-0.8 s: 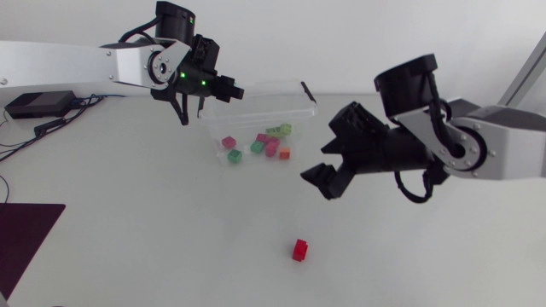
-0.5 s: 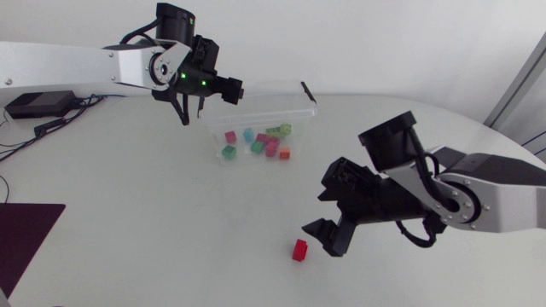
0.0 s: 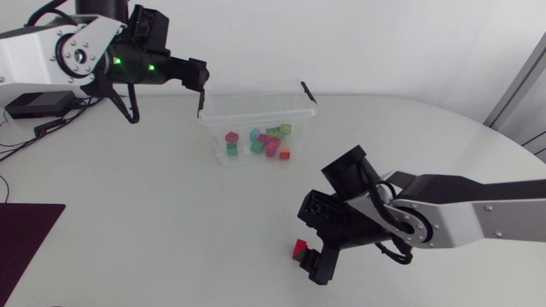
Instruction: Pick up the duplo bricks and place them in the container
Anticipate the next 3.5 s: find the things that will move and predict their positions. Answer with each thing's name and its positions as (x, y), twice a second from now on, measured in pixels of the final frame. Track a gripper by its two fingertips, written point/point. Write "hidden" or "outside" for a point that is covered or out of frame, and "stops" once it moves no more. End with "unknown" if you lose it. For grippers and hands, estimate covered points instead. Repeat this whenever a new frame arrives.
red duplo brick: (299, 250) (299, 250) (297, 198) (295, 145) (293, 93) (284, 92) (273, 134) (267, 136)
robot's left gripper: (176, 71)/(211, 81) (144, 88)/(183, 100) (117, 109)/(159, 121) (89, 133)/(136, 147) (68, 148)/(120, 161) (48, 154)/(104, 167) (35, 163)/(95, 174) (38, 169)/(97, 179)
robot's right gripper: (295, 264)/(309, 229) (298, 270)/(309, 242) (301, 255)/(306, 243) (297, 162)/(306, 152) (289, 107)/(299, 101) (281, 103)/(290, 97) (287, 83)/(314, 70) (341, 83)/(378, 69)

